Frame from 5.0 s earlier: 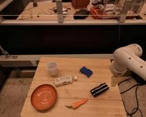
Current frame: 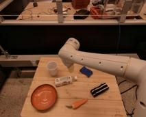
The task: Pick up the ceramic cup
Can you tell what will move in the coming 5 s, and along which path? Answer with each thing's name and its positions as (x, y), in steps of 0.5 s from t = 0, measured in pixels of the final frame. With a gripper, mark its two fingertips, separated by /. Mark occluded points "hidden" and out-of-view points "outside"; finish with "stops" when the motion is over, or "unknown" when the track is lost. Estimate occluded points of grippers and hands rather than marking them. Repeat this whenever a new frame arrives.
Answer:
robot's right gripper: (71, 71)/(61, 58) (68, 71)/(58, 59) (65, 71)/(54, 60) (62, 72)/(51, 62) (61, 72)/(50, 64) (61, 73)/(49, 65) (61, 74)/(50, 65) (60, 73)/(51, 66) (59, 72)/(52, 68) (57, 69)/(55, 68) (57, 68)/(56, 67)

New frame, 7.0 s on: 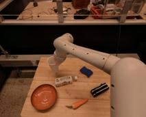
translucent white cup: (53, 64) (51, 66) (52, 67) (54, 70) stops
robot's right gripper: (57, 64)/(56, 64) (56, 67)/(53, 64) (59, 70)/(49, 62) (61, 71)/(50, 62) (63, 70)/(51, 61) (63, 69)/(51, 60) (62, 71)/(50, 62) (61, 71)/(50, 63) (62, 71)/(50, 63) (62, 71)/(50, 63) (61, 71)/(51, 64)

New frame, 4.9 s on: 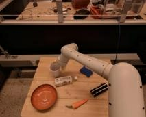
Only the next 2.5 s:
translucent white cup: (55, 69) (55, 68) (54, 67) (54, 64) (54, 62) (54, 60)
robot's right gripper: (61, 71)/(51, 64) (58, 69)/(55, 67) (58, 67)/(57, 66) (58, 64)/(57, 63) (58, 62)/(57, 62) (58, 60)/(57, 60)

